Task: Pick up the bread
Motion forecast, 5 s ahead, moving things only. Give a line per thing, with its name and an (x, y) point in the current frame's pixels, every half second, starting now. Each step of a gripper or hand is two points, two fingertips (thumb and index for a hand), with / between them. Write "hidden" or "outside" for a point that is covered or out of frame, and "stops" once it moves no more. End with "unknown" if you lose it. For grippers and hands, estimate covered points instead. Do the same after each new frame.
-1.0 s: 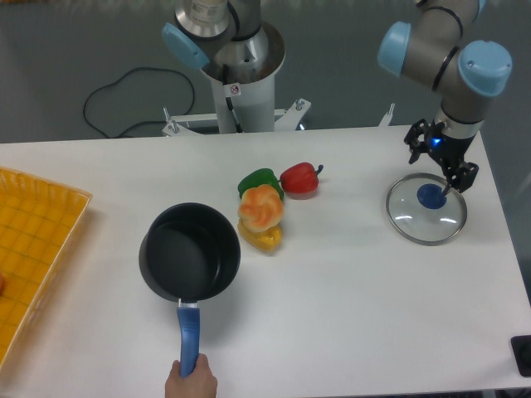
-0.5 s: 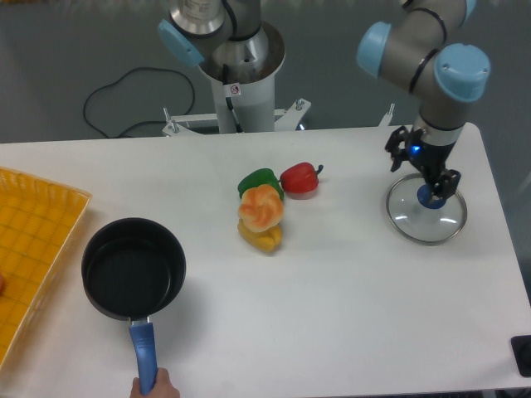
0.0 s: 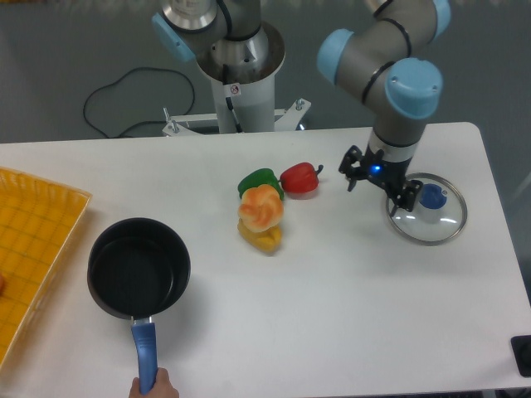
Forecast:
gripper: (393, 216)/(353, 193) (348, 201)/(309, 181) (313, 206)/(276, 186) (294, 207)/(259, 186) (287, 206)/(255, 187) (278, 205)/(254, 190) (274, 204)/(256, 193) (269, 200)/(264, 198) (268, 198)/(268, 198) (303, 210)/(265, 190) (304, 213)/(265, 194)

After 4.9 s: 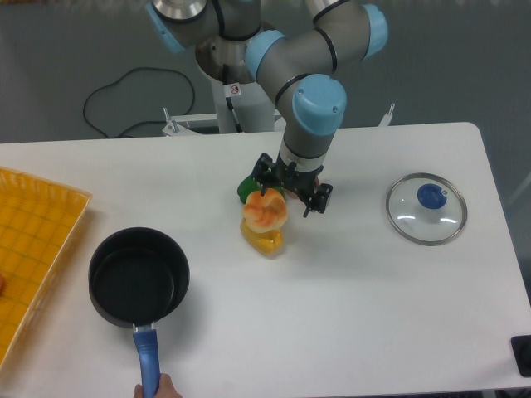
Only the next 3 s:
round bread roll: (265, 211) (265, 212) (265, 213) (266, 214) (272, 211) (303, 206) (334, 204)
black saucepan with blue handle: (140, 289) (139, 289) (139, 289) (140, 289) (145, 286) (181, 281) (218, 277)
human hand: (138, 386)/(165, 375) (136, 386)/(163, 375) (137, 386)/(164, 375) (137, 385)/(165, 374) (142, 383)/(170, 372) (171, 377)/(198, 368) (200, 373)/(227, 366)
gripper: (305, 212)/(267, 192) (300, 227)/(261, 208) (298, 228)/(263, 211) (279, 222)/(270, 216) (274, 216)/(274, 216) (302, 208)/(302, 208) unknown

